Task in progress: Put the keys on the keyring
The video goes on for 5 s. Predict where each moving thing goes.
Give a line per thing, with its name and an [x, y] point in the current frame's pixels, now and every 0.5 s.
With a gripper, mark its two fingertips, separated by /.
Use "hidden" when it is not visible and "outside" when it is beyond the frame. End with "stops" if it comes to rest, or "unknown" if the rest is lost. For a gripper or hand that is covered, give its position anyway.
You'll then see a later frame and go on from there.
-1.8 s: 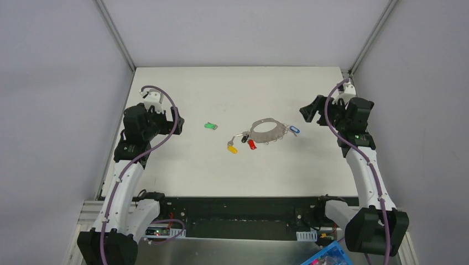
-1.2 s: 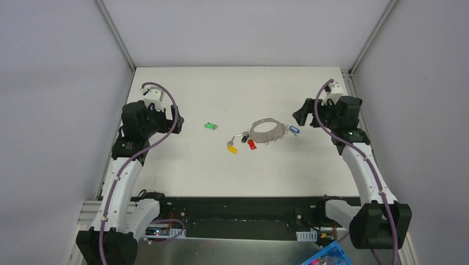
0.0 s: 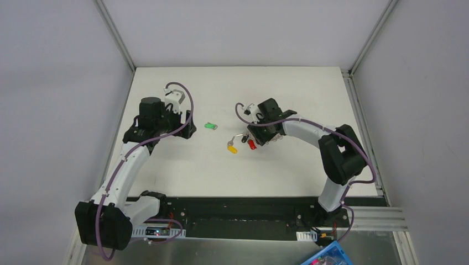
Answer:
robot's left gripper: [178, 121]/[196, 127] [178, 120]/[195, 127] [178, 120]/[195, 127] [179, 120]/[195, 127] [179, 120]/[195, 127] [194, 121]/[208, 130] [221, 133]/[229, 139] [225, 142]/[231, 145] [228, 143]/[232, 145] stops
robot's right gripper: [258, 142]/[265, 135] [263, 143]/[267, 139] [267, 141]/[269, 139] [268, 140]/[270, 138] [269, 139]/[269, 139] [271, 128]/[271, 128] [278, 139]/[278, 139] stops

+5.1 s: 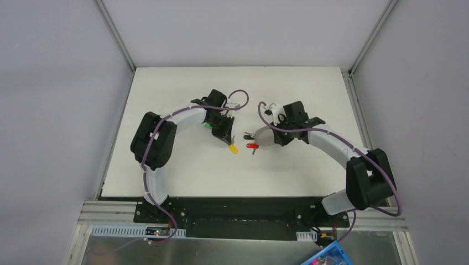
large metal keyring with red, blue and black tags: [265, 136] [259, 138] [252, 138] [254, 137] [254, 136] [254, 136] [252, 136] [253, 137] [257, 139] [262, 144] [264, 146]
key with yellow tag: [233, 146] [233, 131] [242, 130] [247, 126] [247, 129] [248, 130] [247, 131] [244, 132] [235, 143] [232, 152] [230, 156]
robot's left gripper: [231, 141]/[231, 142] [230, 126]/[230, 126] [242, 122]/[242, 122] [249, 122]/[249, 123] [248, 122]/[248, 123] [249, 124]/[249, 124] [249, 125]/[250, 125] [247, 127]/[247, 127] [235, 141]/[235, 141] [229, 148]/[230, 148] [227, 149]/[228, 150]
robot's right gripper: [275, 141]/[275, 141] [267, 132]/[267, 132] [258, 123]/[258, 123] [254, 122]/[254, 122] [254, 124]/[254, 124] [254, 124]/[254, 124] [254, 126]/[254, 126] [255, 126]/[255, 126] [262, 127]/[262, 127] [266, 136]/[266, 136] [267, 136]/[267, 136]

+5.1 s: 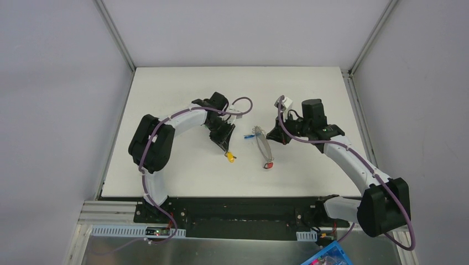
large metal keyring with red, blue and black tags: [264, 146] [257, 144] [252, 140] [248, 135] [246, 135] [248, 140] [249, 143] [248, 144] [249, 149] [246, 149] [248, 146]
robot's left gripper: [227, 148]/[228, 149] [233, 127]/[240, 133] [250, 120]/[253, 126] [253, 120]/[254, 122] [254, 120]/[255, 121] [253, 124]/[253, 124] [250, 128]/[250, 129] [250, 131]/[250, 131] stops
robot's right gripper: [267, 136]/[267, 136] [260, 134]/[260, 134] [254, 124]/[254, 124] [253, 123]/[253, 123] [253, 122]/[253, 122] [253, 125]/[254, 124] [254, 127]/[254, 127] [252, 133]/[252, 130] [250, 139]/[250, 136] stops

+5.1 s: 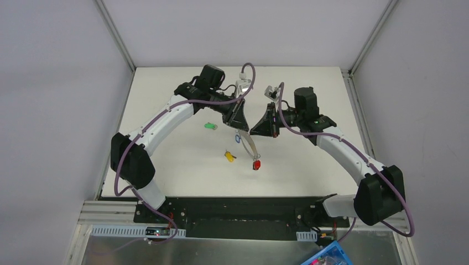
large metal keyring with red, blue and black tags: [248, 145] [248, 135] [248, 130] [251, 131] [246, 145] [233, 145] [218, 143] [202, 140] [194, 143] [191, 146] [192, 147]
robot's left gripper: [250, 127]/[250, 128] [249, 113]/[251, 117] [250, 114]/[251, 116] [252, 114]/[252, 115] [247, 130]/[247, 131] [248, 130]/[248, 131] [240, 127]/[240, 128] [202, 120]/[203, 120] [186, 131]/[186, 132] stops
robot's right gripper: [250, 132]/[250, 132] [250, 119]/[250, 119] [253, 116]/[253, 116] [253, 116]/[253, 116] [255, 125]/[255, 121] [250, 135]/[251, 131] [254, 128]/[256, 123] [244, 139]/[247, 135] [224, 149]/[228, 145] [224, 151]/[228, 148] [226, 153]/[228, 151]

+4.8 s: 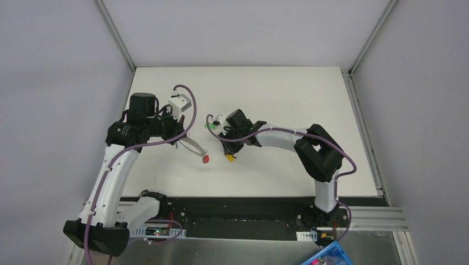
large metal keyring with red, blue and black tags: [191, 146] [193, 149] [206, 146] [219, 142] [233, 143] [235, 143] [237, 143] [236, 144] [236, 144] [242, 147] [244, 147]
key with yellow tag: [230, 156] [229, 157] [234, 151] [238, 145] [242, 141] [241, 139] [241, 136] [239, 135] [240, 137] [244, 141] [246, 143]
robot's left gripper: [186, 132]/[187, 133] [186, 132]/[187, 133] [189, 133]/[190, 134] [205, 130]/[205, 131] [229, 126]/[229, 127] [235, 127]/[236, 128] [237, 129]/[237, 130] [237, 128]/[237, 129] [237, 129]/[237, 130] [241, 131]/[242, 132] [245, 132]/[245, 133]
robot's right gripper: [225, 153]/[228, 150] [226, 151]/[227, 151] [228, 148]/[228, 148] [241, 131]/[241, 131] [242, 135]/[242, 135] [241, 133]/[241, 133] [240, 130]/[240, 130] [240, 129]/[240, 129] [241, 132]/[241, 131] [245, 138]/[246, 131] [247, 139]/[247, 135]

